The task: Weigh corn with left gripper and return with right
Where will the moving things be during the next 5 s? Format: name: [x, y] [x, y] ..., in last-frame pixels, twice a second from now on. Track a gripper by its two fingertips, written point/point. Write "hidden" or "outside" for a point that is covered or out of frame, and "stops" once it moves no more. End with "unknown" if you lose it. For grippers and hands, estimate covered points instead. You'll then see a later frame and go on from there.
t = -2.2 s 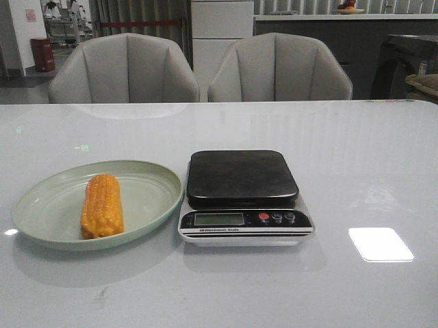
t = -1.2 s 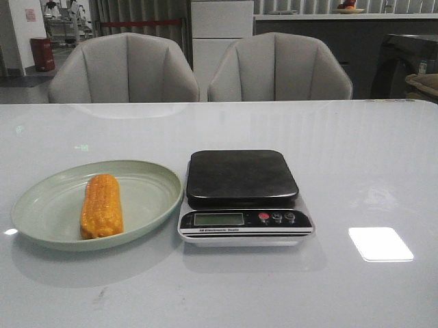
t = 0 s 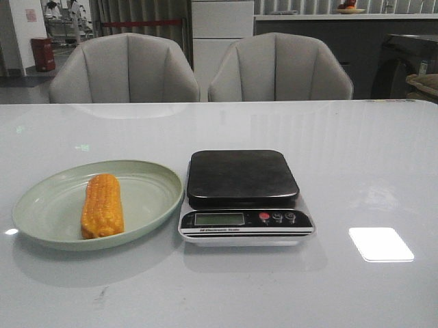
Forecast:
orange corn cob: [103, 206] [103, 206] [103, 206] [105, 200] [134, 188] [197, 179] [239, 173] stops
robot's left gripper: outside outside [60, 148]/[106, 149] [91, 222]/[134, 224] [159, 157]/[182, 157] [237, 176]/[262, 175] [229, 167]/[276, 167] [162, 75]/[214, 77] outside outside outside

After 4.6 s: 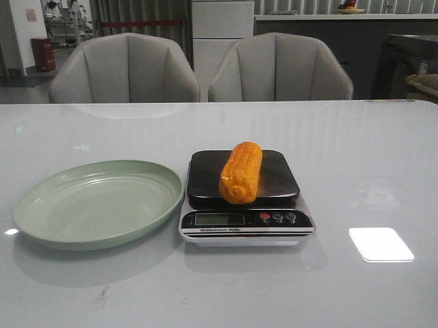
orange corn cob: [241, 173] [241, 173] [241, 173] [241, 173] [241, 173] [241, 173] [244, 173] [132, 152] [94, 207] stops
robot's right gripper: outside outside outside outside [293, 60]/[353, 68] [214, 135]/[265, 140] [225, 193]/[264, 196] [104, 155]/[145, 163] [68, 219]/[114, 227] [110, 142]/[159, 143] [206, 54]/[255, 54]

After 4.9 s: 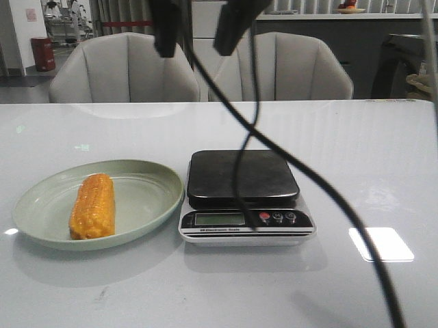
robot's right gripper: [165, 64]/[214, 63] [303, 35]/[361, 37] outside outside outside outside outside outside outside outside outside

